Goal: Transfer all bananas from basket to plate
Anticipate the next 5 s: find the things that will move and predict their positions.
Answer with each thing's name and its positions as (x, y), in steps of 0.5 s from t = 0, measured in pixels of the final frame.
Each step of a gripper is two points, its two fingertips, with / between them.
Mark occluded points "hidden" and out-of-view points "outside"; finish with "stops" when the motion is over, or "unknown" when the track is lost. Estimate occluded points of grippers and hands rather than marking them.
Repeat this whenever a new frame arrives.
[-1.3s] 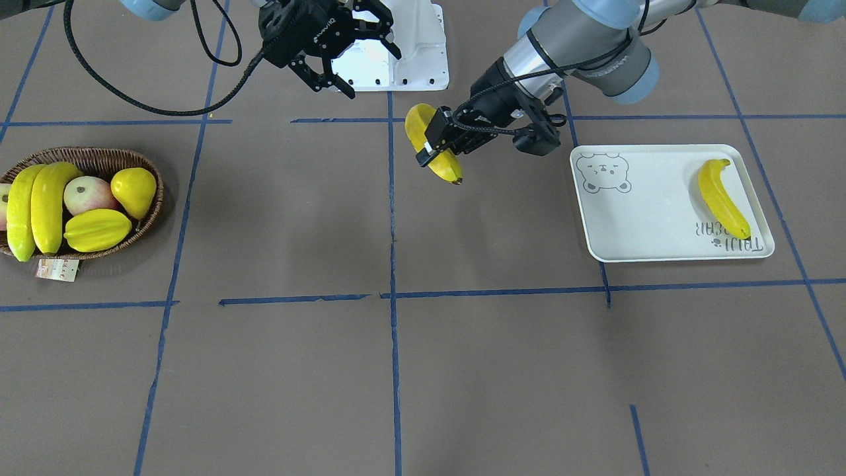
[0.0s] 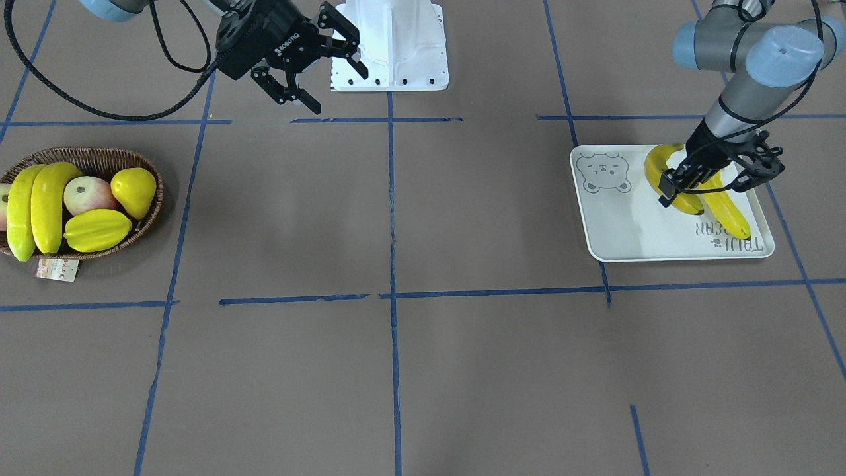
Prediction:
yellow banana: (669, 181) (675, 191) (682, 200) stops
robot's left gripper: (674, 198)/(662, 203) (694, 200)/(678, 207) (712, 191)/(677, 204) (700, 189)/(663, 196) (690, 189)/(656, 193) (684, 187)/(651, 192) (677, 187)/(645, 193) stops
robot's right gripper: (366, 77)/(323, 110) (365, 78)/(321, 110) (355, 82)/(311, 113) (256, 109)/(212, 133) (137, 134)/(88, 148) (67, 156)/(13, 161) (58, 173)/(9, 174) (70, 176)/(26, 176) (70, 177)/(37, 178) stops

